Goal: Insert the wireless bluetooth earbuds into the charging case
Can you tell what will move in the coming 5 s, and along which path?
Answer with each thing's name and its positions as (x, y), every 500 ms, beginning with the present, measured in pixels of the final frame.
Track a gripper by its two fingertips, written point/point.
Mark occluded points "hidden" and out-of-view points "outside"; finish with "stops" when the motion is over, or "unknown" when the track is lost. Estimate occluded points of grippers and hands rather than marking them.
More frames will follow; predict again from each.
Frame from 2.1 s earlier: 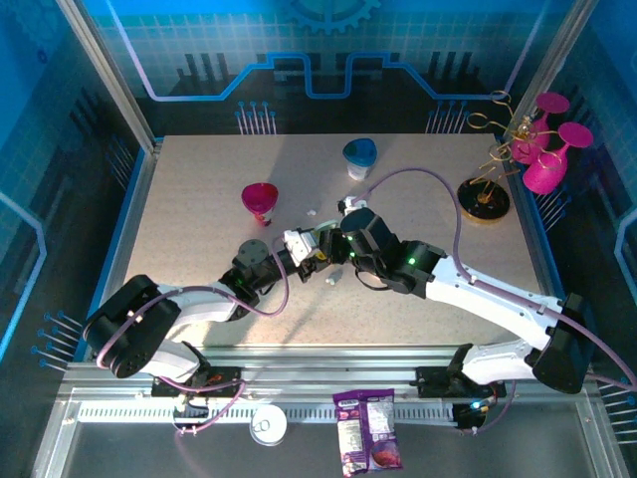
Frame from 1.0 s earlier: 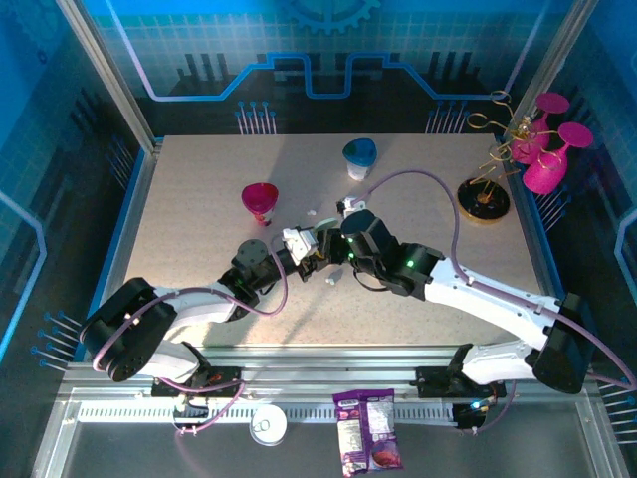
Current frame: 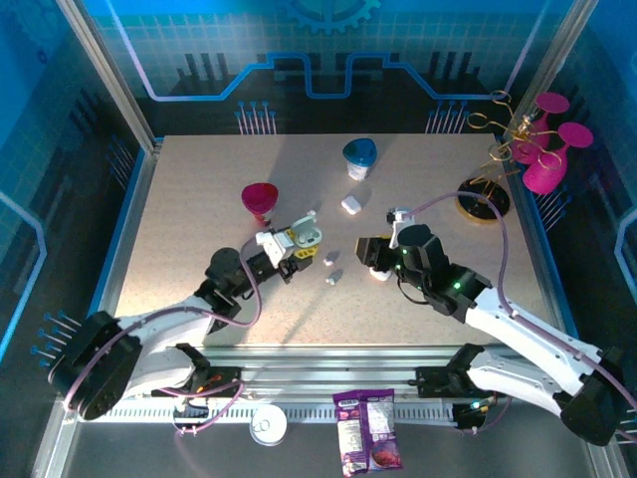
mint green charging case: (306, 232) (302, 246) (303, 255) (303, 256) (303, 256) (303, 256) (305, 254) (304, 255) (303, 255) (295, 259) (294, 259)
robot's left gripper: (309, 232)/(317, 243) (306, 245)/(312, 259) (308, 253)/(313, 268) (308, 254)/(313, 269) (308, 254)/(313, 269) (309, 255)/(313, 269) (310, 253)/(314, 268) (309, 253)/(313, 268) (308, 253)/(312, 268) (300, 256)/(305, 271) (299, 256)/(304, 272)
robot's right gripper: (361, 240)/(376, 239) (343, 271)/(355, 272) (316, 294)/(329, 294) (318, 285)/(331, 286) (321, 276)/(334, 277) (328, 276)/(343, 276) (329, 277)/(343, 278) (326, 264)/(338, 265) (327, 262)/(339, 261) (325, 257)/(334, 253) (324, 265)/(331, 260)

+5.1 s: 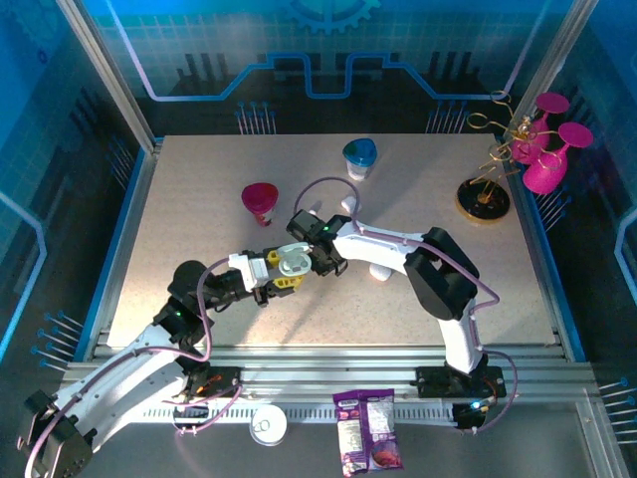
mint green charging case: (294, 259) (294, 259) (294, 259) (294, 259) (294, 259) (294, 259) (296, 257) (300, 253) (303, 249) (307, 245) (308, 246)
robot's left gripper: (300, 256)/(304, 272) (300, 256)/(305, 272) (300, 256)/(304, 272) (300, 256)/(304, 272) (300, 256)/(304, 272) (301, 256)/(306, 272) (301, 256)/(306, 272) (301, 255)/(305, 270) (309, 252)/(314, 266) (311, 245)/(317, 258) (312, 246)/(317, 259)
robot's right gripper: (324, 265)/(331, 260) (327, 268)/(333, 263) (329, 269)/(334, 264) (330, 269)/(334, 265) (329, 270)/(335, 264) (330, 270)/(336, 265) (331, 270)/(335, 266) (342, 260)/(346, 258) (353, 247)/(358, 245) (335, 240)/(338, 239) (319, 239)/(321, 237)

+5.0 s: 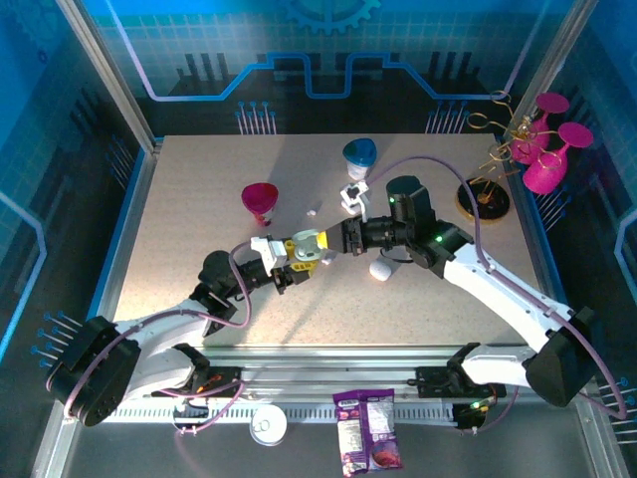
mint green charging case: (308, 246) (308, 245) (308, 245) (307, 245) (308, 248) (309, 250) (308, 252) (308, 250) (309, 247) (347, 233) (365, 231)
robot's left gripper: (312, 246)/(317, 259) (312, 246)/(317, 259) (313, 247)/(318, 259) (312, 246)/(317, 258) (313, 246)/(318, 259) (313, 250)/(317, 263) (312, 249)/(317, 262) (312, 246)/(318, 259) (310, 240)/(319, 261) (300, 244)/(317, 278) (303, 256)/(319, 289)
robot's right gripper: (319, 239)/(321, 237) (315, 240)/(318, 239) (316, 244)/(319, 243) (312, 244)/(319, 241) (315, 236)/(329, 227) (309, 230)/(326, 223) (321, 242)/(335, 241) (314, 247)/(318, 256) (313, 246)/(314, 250) (351, 230)/(355, 233) (366, 228)/(371, 231)

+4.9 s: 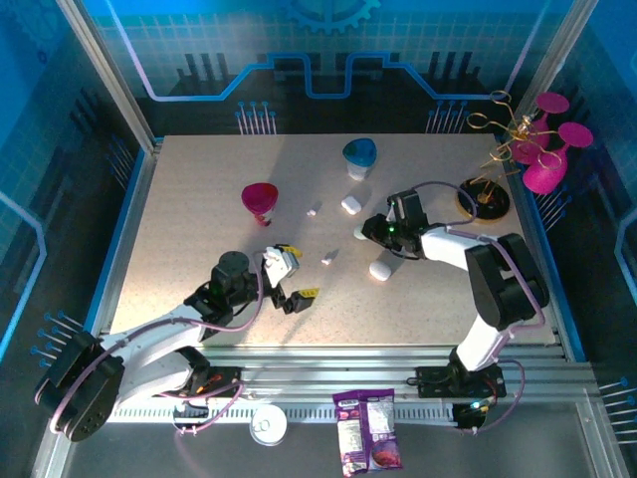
white oval charging case: (380, 270) (380, 270) (380, 270) hidden hidden (358, 266) (336, 266) (326, 275) stops
robot's left gripper: (302, 256)/(318, 289) (304, 254)/(320, 287) (304, 252)/(320, 283) (306, 248)/(323, 279) (306, 247)/(323, 278) (306, 246)/(322, 278) (318, 256)/(323, 287) (327, 269)/(326, 292) (328, 276)/(326, 289) stops
robot's right gripper: (366, 230)/(371, 233) (368, 221)/(385, 229) (371, 252)/(399, 251) (359, 279)/(380, 273) (365, 284)/(380, 279) (359, 276)/(368, 270) (341, 278)/(344, 269) (334, 287)/(335, 278) (335, 291)/(336, 281) (334, 291)/(337, 272) (340, 268)/(347, 250)

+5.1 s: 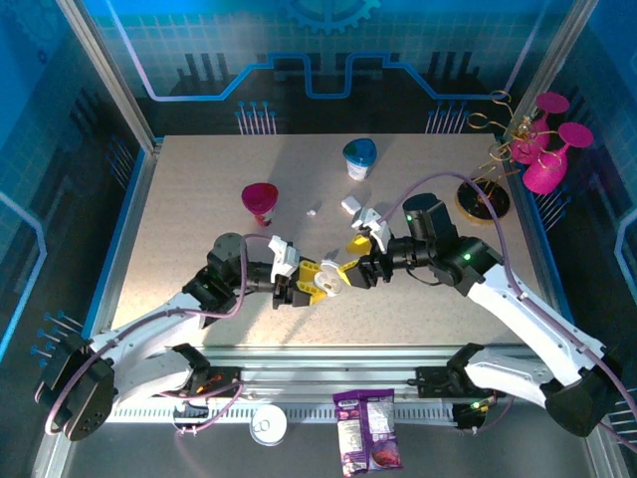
white oval charging case: (328, 279) (321, 270) (317, 261) stops
robot's left gripper: (327, 278)/(326, 291) (315, 262)/(317, 274) (315, 259)/(316, 271) (315, 258)/(315, 270) (315, 256)/(315, 270) (316, 257)/(316, 274) (316, 258)/(316, 274) (316, 259)/(316, 274) (317, 258)/(316, 273) stops
robot's right gripper: (340, 270)/(348, 250) (344, 262)/(352, 242) (326, 271)/(330, 252) (321, 272)/(322, 256) stops

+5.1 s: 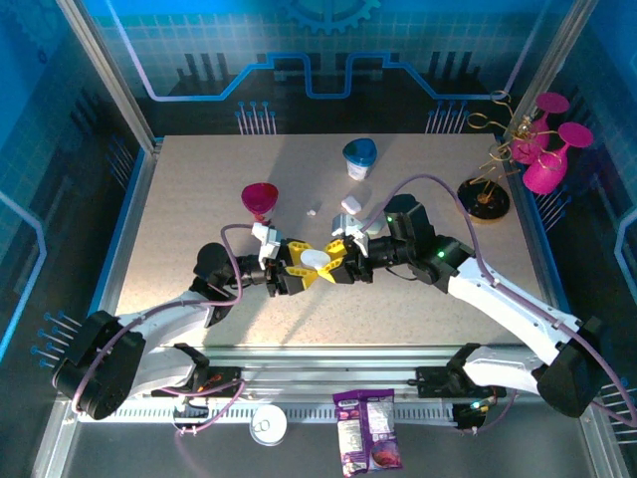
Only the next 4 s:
white oval charging case: (315, 260) (315, 259) (316, 259) (317, 257) (314, 255) (303, 255) stops
robot's left gripper: (318, 254)/(318, 272) (318, 258)/(318, 270) (318, 258)/(318, 270) (318, 259)/(318, 271) (315, 257)/(316, 270) (304, 255)/(306, 269) stops
robot's right gripper: (322, 269)/(322, 259) (321, 271)/(323, 257) (323, 268)/(326, 249) (327, 252)/(333, 233) (335, 259)/(342, 233) (349, 228)/(367, 223) (325, 243)/(341, 240) (306, 261)/(320, 255) (307, 272)/(320, 264)

